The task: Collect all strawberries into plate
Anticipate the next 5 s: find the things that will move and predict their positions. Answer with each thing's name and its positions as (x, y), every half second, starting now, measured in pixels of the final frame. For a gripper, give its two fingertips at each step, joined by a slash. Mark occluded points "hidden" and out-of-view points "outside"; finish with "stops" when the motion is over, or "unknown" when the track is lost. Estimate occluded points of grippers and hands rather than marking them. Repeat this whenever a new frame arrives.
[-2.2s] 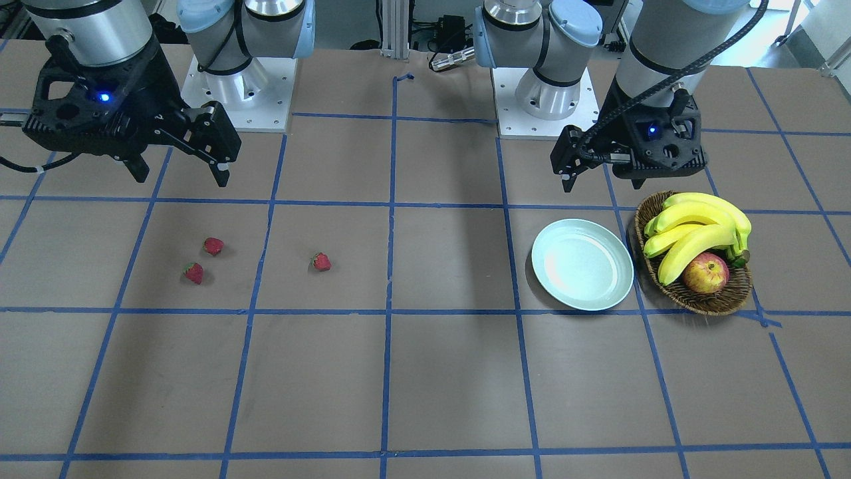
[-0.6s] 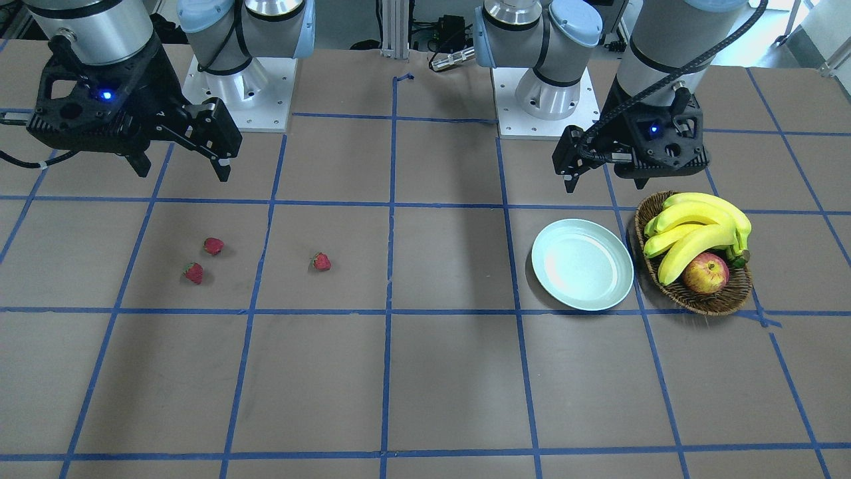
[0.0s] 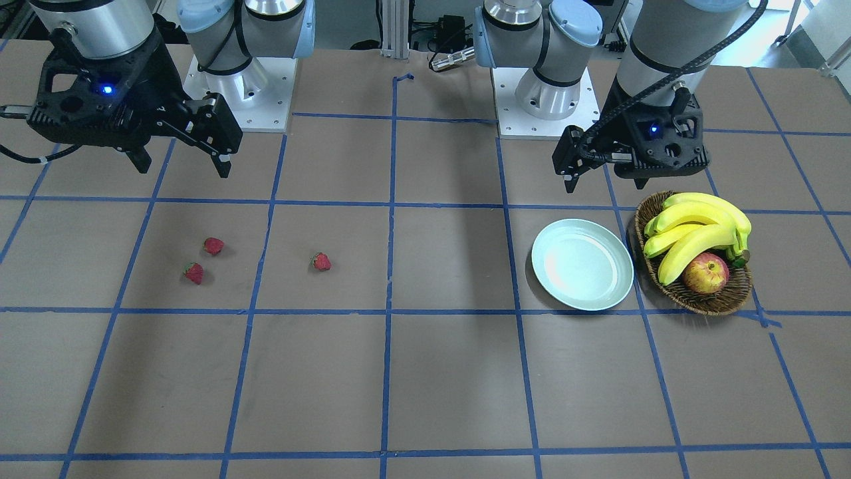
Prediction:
robot's right gripper: (224, 172)/(150, 168) (224, 172)/(150, 168) (225, 167)/(152, 162) (237, 179)/(170, 168) (287, 222)/(227, 216) (331, 241)/(282, 239) (346, 248)/(303, 245) (344, 261)/(307, 258) (335, 267)/(311, 266) (346, 269)/(328, 268) (416, 262)/(399, 261)

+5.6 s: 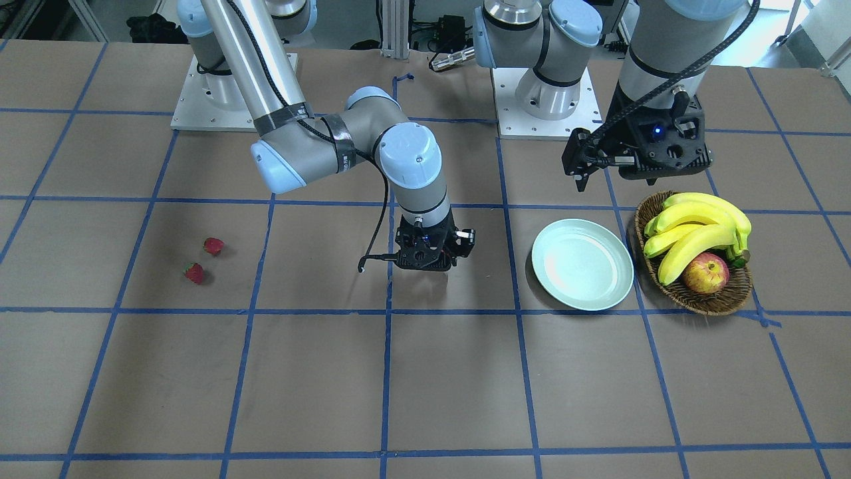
red strawberry: (213, 246) (213, 246) (213, 246) hidden hidden (213, 246) (232, 248) (252, 250) (286, 255) (323, 261) (337, 261)
robot's right gripper: (452, 260)/(434, 259) (447, 249)/(402, 247) (343, 247)/(294, 241) (258, 244)/(210, 235) (239, 243)/(193, 235) (238, 246)/(201, 239) (230, 242)/(211, 239) (243, 246)/(223, 242) (306, 255)/(287, 250) (340, 262)/(320, 257) (349, 258)/(330, 254)

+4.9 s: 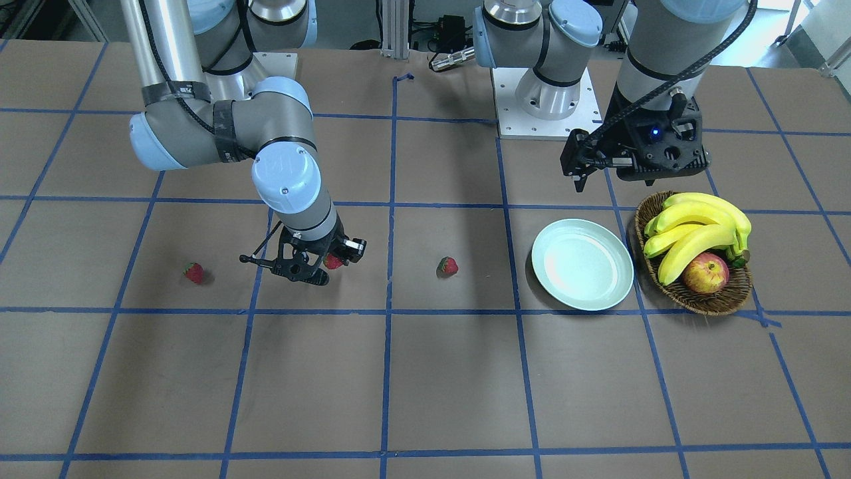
red strawberry: (332, 261) (350, 260) (367, 260) (384, 260) (412, 276) (433, 286) (441, 289) stops
robot's right gripper: (347, 260)/(327, 255) (352, 257)/(333, 253) (355, 257)/(336, 252) (392, 258)/(373, 254) (431, 264)/(405, 258) (429, 263)/(385, 253) (348, 264)/(301, 254) (258, 265)/(211, 259) (212, 267)/(166, 265) (219, 267)/(178, 267) (207, 271)/(189, 271)

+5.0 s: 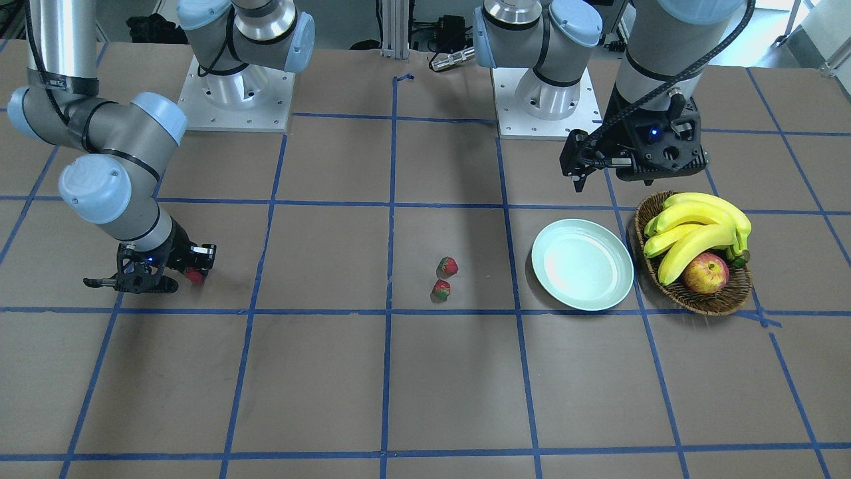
red strawberry: (194, 274) (222, 275) (260, 274) (319, 271) (378, 267) (423, 266) (426, 272) stops
robot's left gripper: (642, 181)/(579, 188) (642, 182)/(580, 189) (640, 183)/(578, 190) (638, 183)/(576, 190) (638, 183)/(576, 190) (636, 184)/(575, 191) (636, 186)/(574, 193) (630, 189)/(569, 196) (603, 216)/(545, 220) (542, 241)/(491, 239) (504, 245)/(456, 239)
robot's right gripper: (206, 271)/(189, 271) (217, 271)/(200, 271) (284, 269)/(267, 267) (384, 255)/(368, 252) (429, 257)/(413, 255) (436, 260)/(417, 257) (445, 264)/(412, 261) (399, 247)/(361, 244) (291, 208)/(244, 205) (247, 169)/(190, 168) (230, 180)/(160, 178)

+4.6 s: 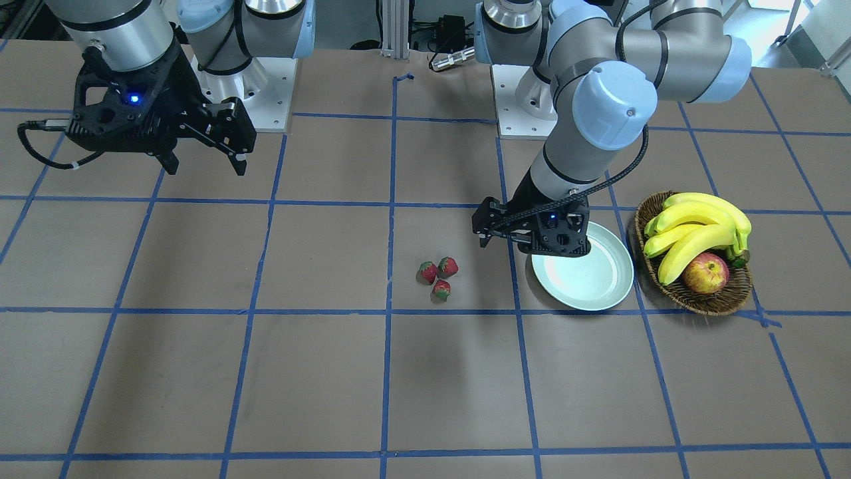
red strawberry: (448, 267) (448, 267) (448, 267) hidden hidden hidden hidden hidden (595, 278) (606, 273) (617, 268)
robot's left gripper: (534, 244)/(483, 241) (501, 245)/(454, 239) (491, 262)/(447, 253) (480, 271)/(439, 256) (467, 267)/(430, 252) (453, 264)/(439, 258) (456, 267)/(442, 262) (518, 275)/(502, 272) (611, 271)/(596, 271) (631, 256)/(617, 258) (621, 258)/(607, 261)
robot's right gripper: (241, 170)/(182, 170) (231, 180)/(159, 178) (231, 182)/(159, 179) (231, 181)/(159, 179) (230, 181)/(158, 178) (230, 181)/(158, 179) (228, 180)/(156, 178) (232, 180)/(161, 178) stops

